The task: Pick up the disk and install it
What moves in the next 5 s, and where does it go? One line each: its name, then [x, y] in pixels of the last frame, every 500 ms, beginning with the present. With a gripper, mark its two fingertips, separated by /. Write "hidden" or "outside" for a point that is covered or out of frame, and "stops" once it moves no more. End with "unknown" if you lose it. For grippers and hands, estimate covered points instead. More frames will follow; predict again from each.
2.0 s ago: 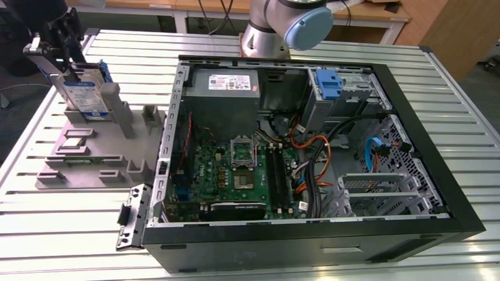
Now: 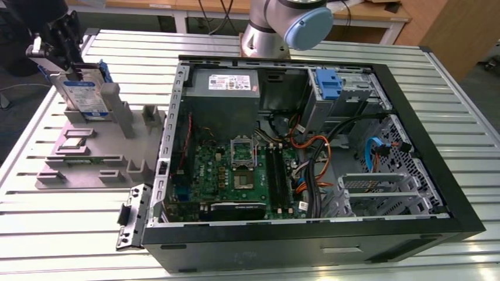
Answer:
hard disk in blue caddy: [84, 93] [84, 93] [84, 93] [84, 93] [84, 93] [84, 92] [84, 92] [84, 91] [82, 88] [80, 84] [79, 81]
gripper: [81, 71]/[76, 80] [81, 71]/[76, 80] [81, 71]/[77, 80] [81, 72]/[77, 80] [82, 72]/[77, 80] [82, 72]/[77, 80] [82, 71]/[77, 80] [80, 69]/[75, 77] [78, 65]/[73, 74] [76, 62]/[71, 71] [75, 59]/[70, 67]

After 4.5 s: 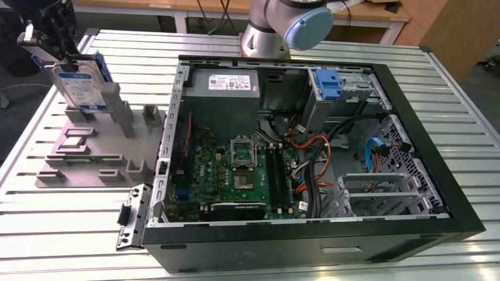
hard disk in blue caddy: [80, 84] [79, 81] [76, 77] [74, 72] [71, 68] [68, 63] [65, 59] [64, 55] [62, 52] [60, 48] [58, 44]
gripper: [76, 62]/[71, 71] [75, 59]/[70, 67] [72, 54]/[67, 63] [69, 49]/[64, 58] [67, 44]/[61, 53] [63, 38]/[58, 47] [60, 32]/[54, 41] [57, 26]/[51, 35] [56, 25]/[50, 34] [54, 22]/[48, 30] [51, 15]/[44, 24]

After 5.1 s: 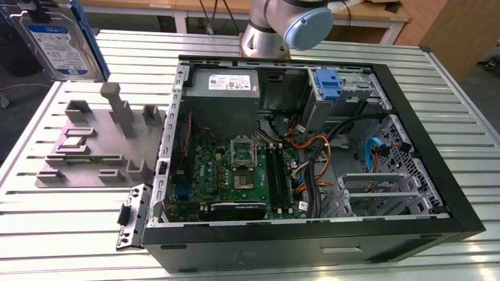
hard disk in blue caddy: [58, 44] [54, 37] [51, 30] [48, 24] [45, 19] [43, 14] [41, 10] [40, 8] [41, 8] [45, 8] [54, 8]
gripper: [50, 14]/[43, 22] [46, 6]/[39, 14] outside/[33, 5] outside outside outside outside outside outside outside outside

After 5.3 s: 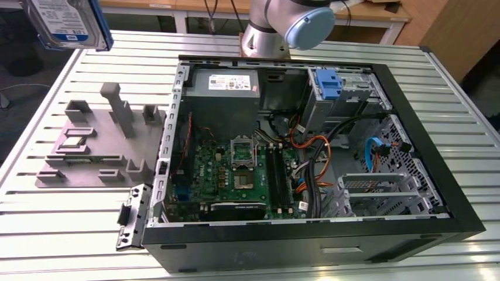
hard disk in blue caddy: [59, 8] [71, 8] [82, 9] [95, 9] [106, 9] [115, 10] [121, 10] [123, 11] [125, 12] [125, 14] [125, 16]

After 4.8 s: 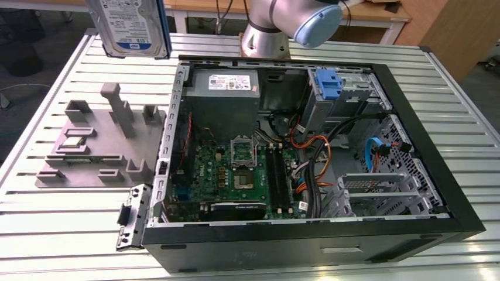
hard disk in blue caddy: [125, 15] [125, 18] [125, 20] [126, 22] [133, 22] [142, 23] [153, 23] [165, 23] [178, 23] [192, 24] [204, 24]

